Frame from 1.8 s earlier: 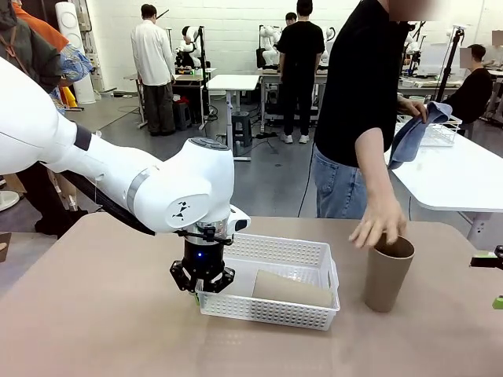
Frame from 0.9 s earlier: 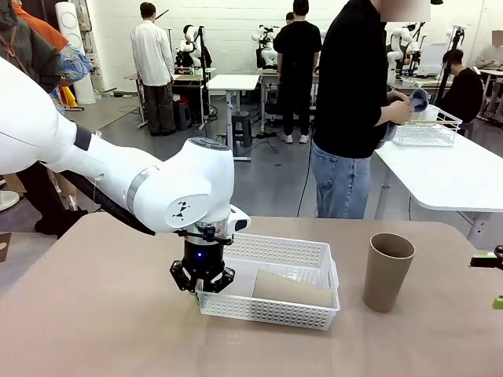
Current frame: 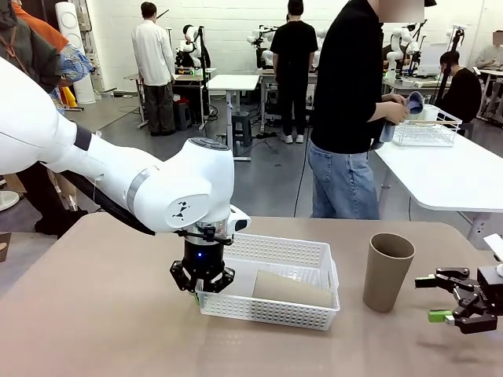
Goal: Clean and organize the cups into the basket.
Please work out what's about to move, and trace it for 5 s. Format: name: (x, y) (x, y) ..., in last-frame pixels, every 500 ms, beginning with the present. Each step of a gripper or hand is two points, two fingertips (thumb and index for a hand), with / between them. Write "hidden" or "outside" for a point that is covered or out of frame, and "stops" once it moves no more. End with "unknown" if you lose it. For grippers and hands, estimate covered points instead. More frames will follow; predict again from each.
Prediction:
brown cup: (388, 273) (388, 273) (388, 273) (388, 273) (388, 273) (386, 273) (385, 273) (400, 243) (413, 216) (413, 213) (398, 210)
light green cup: (411, 112) (411, 112) (411, 112) (411, 112) hidden (420, 94) stops
blue towel: (398, 115) (408, 116) (419, 116) (425, 116) (424, 114) (433, 107) (430, 104) stops
hand on the left: (405, 106)/(409, 112) (411, 109)/(416, 115) (417, 112)/(422, 117) (419, 111)/(424, 116) (414, 106)/(420, 112) (423, 99)/(432, 105) (433, 90)/(443, 94) (435, 87)/(446, 88) (435, 85)/(446, 83) (436, 87)/(447, 85) (437, 88)/(448, 86)
hand on the right: (401, 98)/(407, 104) (411, 97)/(420, 100) (422, 95)/(432, 96) (422, 94)/(431, 94) (409, 95)/(417, 95) (420, 83)/(438, 77) (417, 79)/(438, 70) (413, 79)/(432, 72) (413, 77)/(431, 68) outside outside
robot's right gripper: (417, 285)/(429, 315) (414, 279)/(424, 306) (399, 274)/(409, 299) (393, 271)/(402, 295) (378, 272)/(388, 296) (364, 280)/(368, 291) (364, 283)/(366, 288) (375, 256)/(385, 276) (389, 219)/(402, 236) (388, 221)/(401, 238) (381, 217)/(390, 236)

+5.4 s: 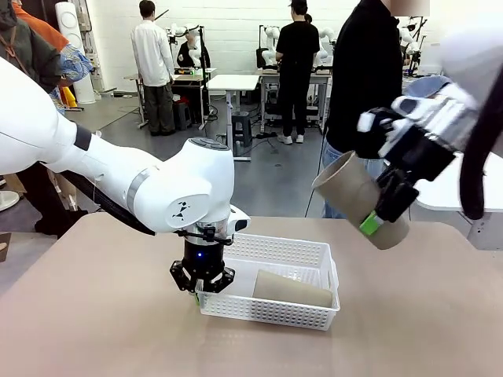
brown cup: (361, 200) (324, 218) (312, 223) (296, 227) (294, 241) (293, 251) (295, 254) (292, 257) (284, 262) (285, 265) (288, 265)
blue towel: (426, 106) (420, 114) (420, 114) (420, 114) (417, 119) (414, 121) (414, 119) (415, 116) stops
robot's right gripper: (362, 216)/(363, 231) (335, 230)/(331, 242) (322, 233)/(319, 244) (301, 237)/(300, 249) (294, 249)/(296, 262) (296, 264)/(301, 278) (297, 265)/(303, 279) (294, 265)/(300, 281) (294, 263)/(301, 279) (297, 251)/(304, 268) (331, 235)/(339, 257)

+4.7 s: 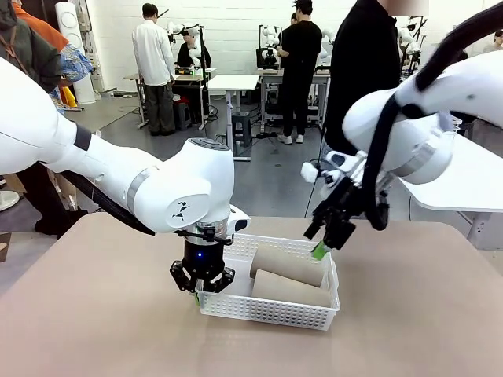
light green cup: hidden hidden (408, 95) (408, 105) (415, 128) (416, 180) (399, 233) (384, 276) stops
blue towel: (423, 118) (415, 118) (417, 124) (410, 126) (410, 130) (408, 133) (407, 133) (404, 130) (394, 121) (392, 120) (396, 122)
hand on the left: outside (417, 86)/(427, 86) (427, 86)/(432, 93) (431, 83)/(442, 94) (435, 109)/(445, 118) (435, 156)/(444, 170) (423, 193)/(427, 212) (411, 206)/(412, 227) (399, 122)/(403, 132) (398, 104)/(403, 112) (408, 104)/(414, 110)
hand on the right: outside outside outside (402, 92)/(413, 90) (406, 99)/(417, 100) (412, 109)/(423, 114) (411, 110)/(420, 116) (409, 109)/(417, 114) (402, 97)/(409, 102) (401, 96)/(409, 100) (406, 95)/(414, 96)
robot's right gripper: (308, 238)/(315, 257) (340, 236)/(350, 260) (407, 216)/(421, 251) (464, 242)/(481, 271) (462, 247)/(480, 274) (463, 248)/(480, 275) (463, 248)/(480, 275) (463, 248)/(480, 275) (442, 265)/(457, 291) (412, 280)/(425, 305) (415, 280)/(428, 305)

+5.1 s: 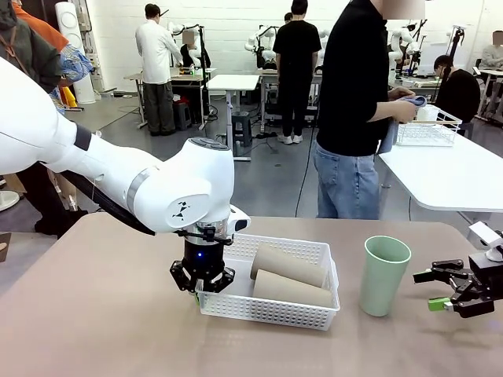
light green cup: (384, 276) (384, 276) (380, 276) (380, 276) (379, 276) (383, 269) (406, 232) (420, 207) (423, 202) (400, 210) (367, 219)
blue towel: (398, 122) (410, 125) (409, 129) (415, 130) (426, 122) (438, 133) (448, 149) (448, 163) (448, 166) stops
hand on the left: (412, 104)/(417, 110) (431, 96)/(441, 97) (431, 96)/(440, 97) (437, 94)/(445, 99) (459, 111)/(464, 120) (483, 108)/(488, 118) (464, 130)/(462, 144) (470, 162)/(477, 171) (474, 169)/(484, 177) (448, 159)/(461, 163) outside
hand on the right: (407, 94)/(415, 95) (412, 95)/(422, 95) (413, 97)/(424, 95) outside (424, 85)/(439, 80) (431, 95)/(446, 92) (420, 114)/(428, 113) outside outside outside outside
robot's right gripper: (415, 280)/(428, 305) (399, 281)/(413, 307) (382, 282)/(397, 308) (366, 283)/(382, 308) (360, 292)/(368, 304) (359, 287)/(373, 308) (379, 248)/(390, 270) (396, 217)/(406, 235) (395, 219)/(405, 237) (388, 229)/(396, 247) (384, 236)/(386, 253)

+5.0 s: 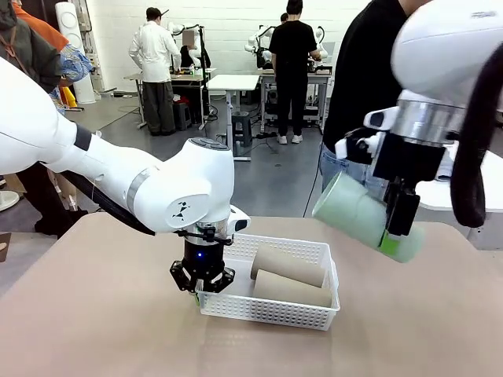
light green cup: (367, 219) (344, 223) (324, 227) (315, 234) (312, 238) (300, 241) (293, 255) (295, 261) stops
blue towel: (448, 168) (447, 171) (453, 172) (466, 171) stops
hand on the left: outside (458, 153)/(470, 156) (461, 164)/(472, 171) (457, 167)/(468, 174) outside (387, 189)/(381, 198) (381, 193)/(375, 203) (389, 198)/(375, 207) (391, 214)/(382, 223) (395, 210)/(379, 218) outside
robot's right gripper: (384, 236)/(386, 253) (363, 235)/(365, 246) (339, 247)/(339, 260) (331, 246)/(332, 261) (329, 249)/(330, 263) (312, 253)/(316, 269) (305, 266)/(310, 282) (308, 269)/(314, 286) (308, 267)/(315, 286) (311, 257)/(316, 276) (326, 244)/(328, 265)

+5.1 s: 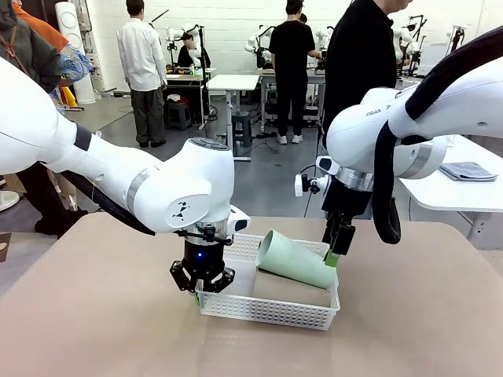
robot's right gripper: (327, 242)/(329, 264) (356, 217)/(365, 245) (383, 224)/(396, 255) (379, 221)/(392, 253) (379, 221)/(393, 253) (379, 221)/(393, 253) (380, 220)/(394, 252) (454, 236)/(465, 263) (491, 263)/(501, 282) (481, 262)/(493, 281) (490, 275)/outside

